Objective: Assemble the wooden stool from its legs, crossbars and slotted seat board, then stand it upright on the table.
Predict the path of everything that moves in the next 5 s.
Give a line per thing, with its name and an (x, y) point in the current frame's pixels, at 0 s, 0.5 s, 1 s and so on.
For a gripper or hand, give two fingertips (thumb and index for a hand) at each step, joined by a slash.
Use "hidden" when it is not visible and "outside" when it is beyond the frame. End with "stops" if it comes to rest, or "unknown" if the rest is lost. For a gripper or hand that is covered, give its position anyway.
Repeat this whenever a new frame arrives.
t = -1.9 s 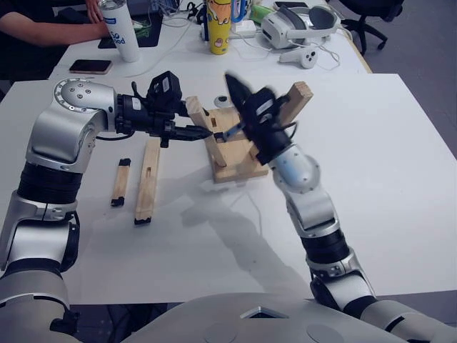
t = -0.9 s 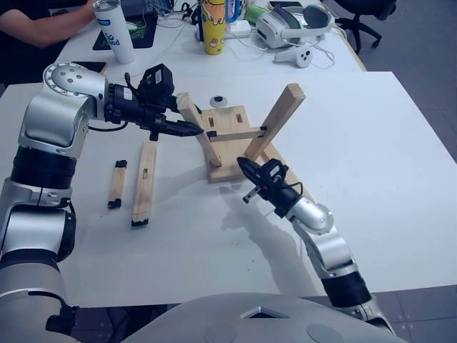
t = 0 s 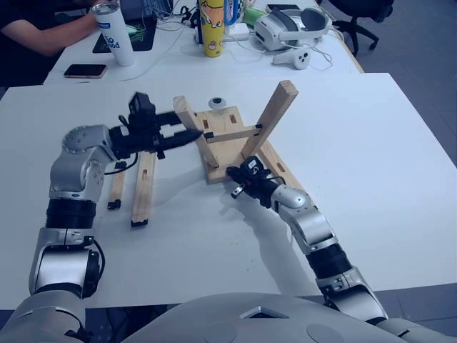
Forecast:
slotted wooden seat board: (226, 144) (226, 143) (224, 143) (226, 144) (226, 144) (223, 144) (222, 144) (223, 145) (224, 145) (219, 149) (209, 155)
long wooden stool leg: (198, 133) (198, 133) (196, 133) (199, 134) (201, 136) (193, 136) (188, 136) (188, 134) (188, 132) (173, 128) (152, 119)
long wooden stool leg: (269, 120) (269, 120) (268, 119) (269, 120) (270, 121) (267, 121) (265, 122) (263, 126) (262, 129) (239, 141) (204, 153)
short wooden crossbar with black ends: (233, 134) (233, 134) (231, 134) (233, 134) (234, 135) (228, 136) (224, 137) (224, 138) (224, 138) (207, 140) (179, 139)
left gripper: (197, 114)/(203, 132) (143, 94)/(151, 106) (213, 50)/(219, 53) outside (186, 32)/(189, 33) (118, 92)/(122, 92) (154, 137)/(157, 137) (151, 135)/(154, 135) (148, 132)/(151, 132) (162, 165)/(164, 166) (184, 203)/(185, 205)
right gripper: (226, 170)/(228, 168) (224, 166)/(226, 164) (221, 165)/(224, 163) (221, 164)/(224, 162) (221, 164)/(224, 161) (214, 164)/(216, 161) (213, 157)/(216, 155) (234, 148)/(237, 146) (254, 139)/(258, 137) (242, 144)/(245, 142) (228, 150)/(230, 148)

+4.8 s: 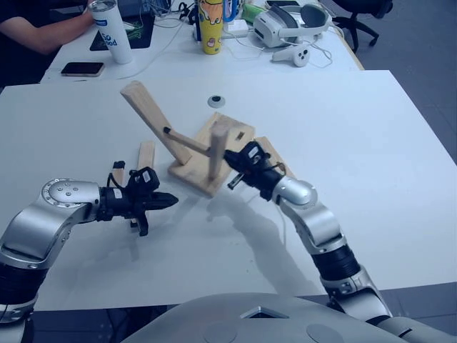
slotted wooden seat board: (213, 154) (204, 157) (202, 158) (218, 158) (234, 159) (232, 160) (222, 165) (216, 166) stops
long wooden stool leg: (158, 124) (144, 113) (141, 111) (207, 101) (272, 91) (268, 92) (255, 96) stops
long wooden stool leg: (217, 152) (183, 156) (176, 156) (194, 123) (211, 89) (206, 90) (193, 95) stops
short wooden crossbar with black ends: (189, 142) (164, 133) (159, 131) (200, 114) (241, 96) (236, 98) (224, 102) stops
short wooden crossbar with black ends: (117, 184) (117, 184) (117, 184) (117, 184) (117, 184) (117, 184) (117, 184) (117, 184) (117, 184) (115, 177) (146, 163)
left gripper: (177, 199)/(179, 201) (194, 209)/(196, 211) (195, 200)/(197, 202) (193, 177)/(195, 179) (194, 160)/(196, 163) (201, 174)/(203, 177) (180, 174)/(185, 176) (115, 157)/(129, 159) (108, 172)/(125, 172) (107, 170)/(124, 172) (141, 156)/(156, 161)
right gripper: (222, 153)/(224, 151) (236, 146)/(238, 144) (232, 153)/(235, 151) (242, 140)/(244, 138) (254, 132)/(256, 130) (258, 166)/(260, 163) (252, 165)/(256, 162) (260, 138)/(272, 131) (263, 129)/(279, 123) (261, 129)/(278, 125) (248, 126)/(261, 122)

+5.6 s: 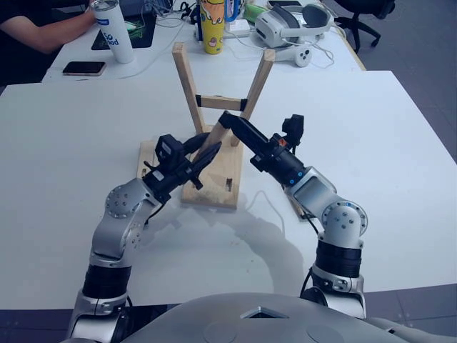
short wooden crossbar with black ends: (211, 143) (214, 142) (244, 143) (273, 144) (301, 146) (307, 150) (306, 154) (302, 154) stops
left gripper: (210, 133)/(221, 142) (215, 132)/(226, 142) (183, 125)/(200, 133) (151, 117)/(174, 124) (157, 125)/(178, 131) (164, 124)/(185, 130) (171, 120)/(192, 129) (176, 118)/(198, 129) (178, 121)/(199, 131) (184, 128)/(205, 137) (183, 122)/(205, 131)
right gripper: (222, 119)/(228, 113) (225, 118)/(232, 112) (255, 121)/(263, 115) (286, 125)/(294, 119) (311, 128)/(318, 122) (315, 133)/(323, 128) (311, 139)/(320, 135) (305, 140)/(314, 137) (299, 144)/(312, 142) outside (299, 101)/(305, 101)

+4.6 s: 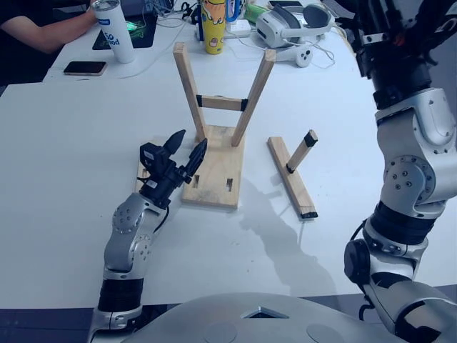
short wooden crossbar with black ends: (302, 152) (301, 152) (300, 149) (298, 150) (298, 148) (298, 147) (298, 146) (296, 147) (330, 136) (318, 144) (310, 152)
long wooden stool leg: (292, 177) (291, 177) (290, 173) (287, 171) (288, 169) (288, 169) (288, 169) (286, 169) (314, 162) (290, 174) (271, 184)
left gripper: (186, 129)/(207, 139) (182, 120)/(204, 129) (184, 121)/(205, 130) (183, 124)/(204, 132) (183, 128)/(204, 136) (184, 137)/(205, 144) (184, 141)/(211, 150) (182, 140)/(210, 151) (196, 129)/(222, 140) (212, 138)/(227, 142) (227, 147)/(232, 145)
right gripper: outside (299, 101)/(305, 101) (330, 29)/(336, 28) (298, 94)/(303, 93) (279, 59)/(284, 59) (281, 144)/(290, 138) (283, 174)/(303, 165) (278, 179)/(298, 173) (312, 174)/(329, 166) (295, 191)/(307, 181) (280, 206)/(289, 194)

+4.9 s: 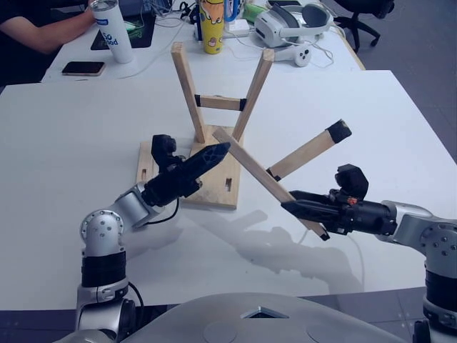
slotted wooden seat board: (215, 166) (215, 166) (215, 166) (215, 166) (215, 166) (215, 166) (215, 166) (222, 159) (228, 152) stops
long wooden stool leg: (253, 99) (253, 99) (253, 99) (253, 99) (253, 99) (253, 99) (253, 99) (251, 89) (249, 80) stops
short wooden crossbar with black ends: (221, 103) (221, 103) (221, 103) (221, 103) (221, 103) (221, 103) (221, 103) (221, 97) (221, 91) stops
short wooden crossbar with black ends: (309, 151) (310, 159) (303, 168) (298, 170) (278, 161) (199, 114) (171, 82) (191, 93) (210, 104) (221, 126) (229, 132)
long wooden stool leg: (271, 183) (269, 189) (265, 201) (261, 203) (247, 192) (167, 145) (137, 116) (155, 121) (174, 125) (184, 139) (191, 141)
left gripper: (226, 146)/(231, 144) (234, 151)/(238, 150) (239, 158)/(241, 162) (234, 164)/(235, 169) (220, 161)/(222, 165) (136, 121)/(141, 122) (103, 91)/(108, 91) (128, 94)/(135, 99) (154, 96)/(162, 108) (173, 111)/(180, 127) (183, 117)/(189, 134)
right gripper: (281, 204)/(290, 192) (278, 213)/(287, 200) (277, 223)/(284, 209) (278, 224)/(282, 209) (280, 207)/(276, 197) (261, 202)/(272, 184) (223, 212)/(228, 181) (233, 183)/(243, 164) (243, 154)/(257, 146) (233, 166)/(239, 163) (233, 164)/(238, 161)

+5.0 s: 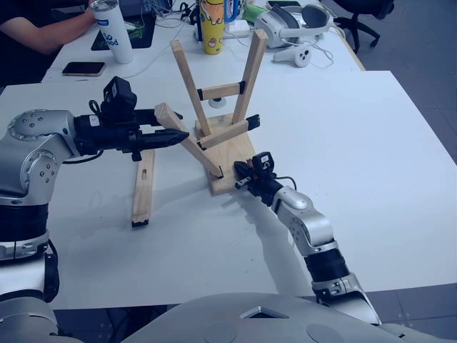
slotted wooden seat board: (228, 152) (233, 151) (235, 153) (232, 153) (233, 151) (232, 151) (231, 150) (230, 149) (222, 153) (214, 156) (214, 156)
long wooden stool leg: (249, 80) (258, 81) (258, 86) (253, 84) (255, 83) (250, 82) (249, 80) (249, 78) (248, 83) (248, 89) (248, 89)
long wooden stool leg: (191, 88) (201, 86) (202, 91) (198, 90) (199, 89) (195, 89) (194, 88) (192, 87) (190, 87) stops
short wooden crossbar with black ends: (221, 91) (230, 90) (231, 94) (227, 93) (228, 91) (223, 91) (222, 90) (222, 88) (220, 91) (218, 94) (218, 94)
short wooden crossbar with black ends: (229, 132) (240, 137) (243, 142) (244, 145) (246, 144) (245, 143) (244, 141) (244, 140) (227, 145) (211, 151) (211, 151)
long wooden stool leg: (191, 141) (203, 141) (208, 144) (208, 148) (210, 147) (209, 146) (209, 145) (208, 145) (190, 145) (171, 146) (171, 146)
left gripper: (183, 117)/(189, 134) (201, 117)/(206, 136) (208, 121)/(214, 139) (190, 127)/(197, 141) (142, 19)/(151, 24) (222, 80)/(228, 82) (176, 113)/(189, 113) (129, 146)/(149, 143) (125, 168)/(146, 165) (130, 183)/(151, 181) (133, 185)/(152, 184)
right gripper: (233, 164)/(238, 161) (235, 164)/(239, 161) (231, 169)/(234, 166) (228, 167)/(232, 165) (229, 165)/(233, 163) (233, 164)/(236, 161) (251, 163)/(255, 161) (269, 163)/(273, 161) (256, 174)/(263, 170) (242, 183)/(254, 177) (255, 174)/(271, 169)
human right hand: (104, 4)/(114, 6) (109, 4)/(119, 6) (112, 10)/(122, 12) (111, 9)/(121, 11) (111, 8)/(121, 10) (110, 8)/(120, 10) (107, 6)/(117, 8) (105, 4)/(115, 6) stops

